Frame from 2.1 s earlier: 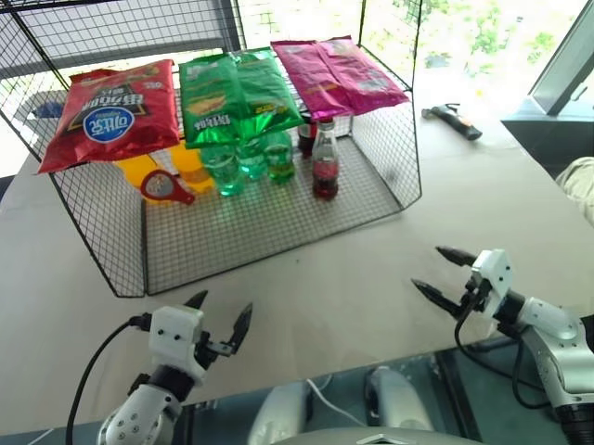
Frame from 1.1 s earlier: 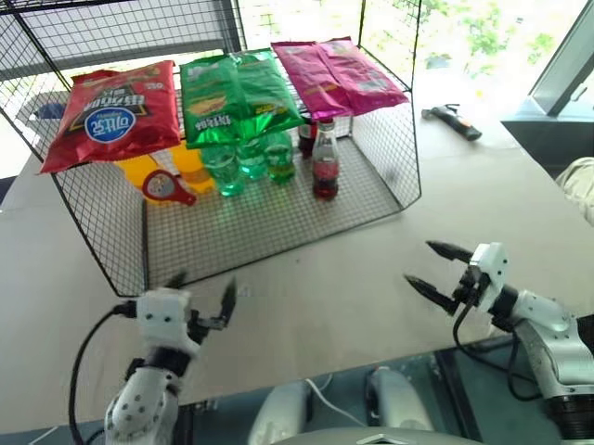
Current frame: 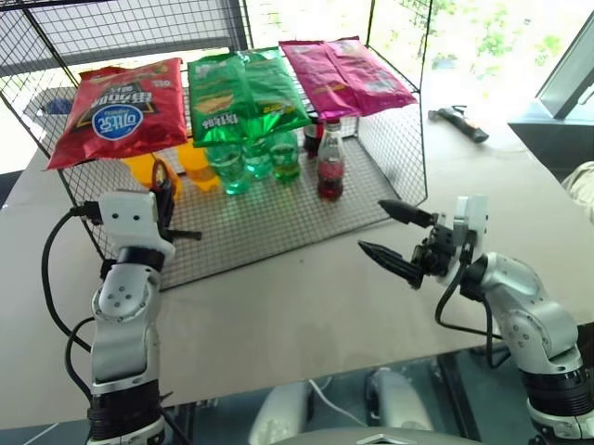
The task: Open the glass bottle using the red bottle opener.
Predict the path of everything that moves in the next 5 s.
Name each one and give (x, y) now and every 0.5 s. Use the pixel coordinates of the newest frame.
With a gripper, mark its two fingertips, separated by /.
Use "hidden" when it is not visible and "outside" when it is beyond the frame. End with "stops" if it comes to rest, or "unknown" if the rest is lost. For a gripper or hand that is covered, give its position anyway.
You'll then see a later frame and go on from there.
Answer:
red bottle opener: (162, 180) (178, 177) (202, 190) (206, 185) (199, 180) (193, 176) (237, 195) (292, 219) (321, 235) (329, 240) (345, 236)
glass cola bottle: (330, 161) (334, 161) (343, 162) (345, 163) (340, 163) stops
red metal bottle cap: (332, 120) (336, 120) (347, 121) (349, 121) (344, 121) stops
left gripper: (159, 173)/(164, 174) (182, 177)/(188, 178) (208, 193)/(213, 193) (211, 186)/(217, 185) (204, 180)/(210, 179) (197, 174)/(202, 172) (242, 196)/(247, 196) (296, 224)/(302, 225) (325, 239)/(331, 240) (333, 244)/(339, 246) (328, 241)/(339, 249)
right gripper: (378, 201)/(357, 242) (377, 200)/(356, 240) (374, 195)/(352, 232) (363, 202)/(343, 237) (358, 199)/(340, 235) (354, 196)/(338, 233) (350, 210)/(336, 248) (349, 232)/(338, 269) (346, 257)/(338, 288) (341, 265)/(336, 282) (349, 261)/(346, 269)

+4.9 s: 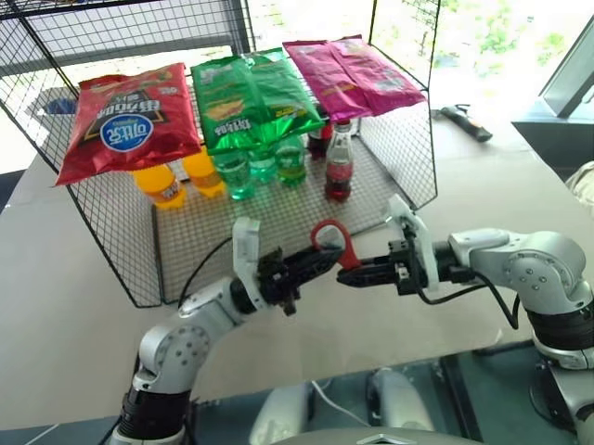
red bottle opener: (334, 243) (378, 210) (399, 188) (397, 201) (405, 187) (455, 143) (448, 147) (441, 152) (439, 153) (430, 153) (385, 183)
glass cola bottle: (339, 163) (339, 163) (339, 163) (339, 163) (341, 171) (346, 216) (341, 232) stops
red metal bottle cap: (343, 121) (343, 121) (343, 121) (343, 120) (346, 130) (356, 180) (348, 199) stops
left gripper: (338, 246)/(344, 248) (307, 213)/(333, 230) (310, 173)/(344, 186) (324, 160)/(356, 170) (329, 165)/(361, 177) (336, 204)/(368, 231) (332, 215)/(367, 239) (333, 198)/(368, 232) (342, 185)/(376, 222) (344, 187)/(379, 222) (337, 198)/(370, 216)
right gripper: (339, 271)/(336, 279) (381, 228)/(373, 233) (406, 203)/(390, 206) (404, 214)/(390, 218) (412, 200)/(398, 204) (459, 162)/(442, 159) (452, 165)/(436, 162) (445, 167)/(430, 166) (444, 168)/(428, 168) (434, 167)/(420, 167) (390, 183)/(383, 191)

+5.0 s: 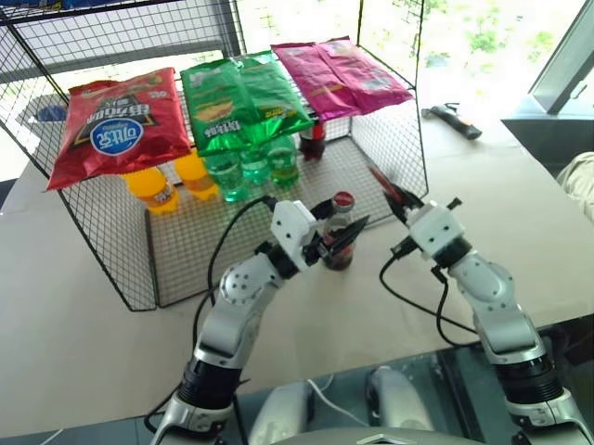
red bottle opener: (385, 183) (359, 198) (350, 202) (350, 195) (353, 186) (365, 167) (380, 172) (391, 205) (403, 237) stops
red metal bottle cap: (343, 198) (341, 199) (338, 199) (340, 199) (334, 218) (311, 276) hidden hidden (246, 332) stops
left gripper: (337, 198)/(370, 216) (335, 199)/(368, 216) (332, 200)/(365, 218) (333, 199)/(366, 216) (334, 199)/(367, 216) (334, 199)/(368, 223) (325, 208)/(360, 239) (308, 226)/(342, 254) (291, 244)/(324, 270) (217, 245)/(259, 262) (205, 286)/(247, 302)
right gripper: (390, 183)/(383, 191) (368, 185)/(365, 197) (356, 190)/(355, 203) (360, 170)/(356, 179) (363, 154)/(359, 162) (376, 140)/(370, 151) (390, 162)/(380, 176) (403, 204)/(386, 222) (416, 247)/(392, 268) (424, 246)/(400, 271) (440, 256)/(417, 285)

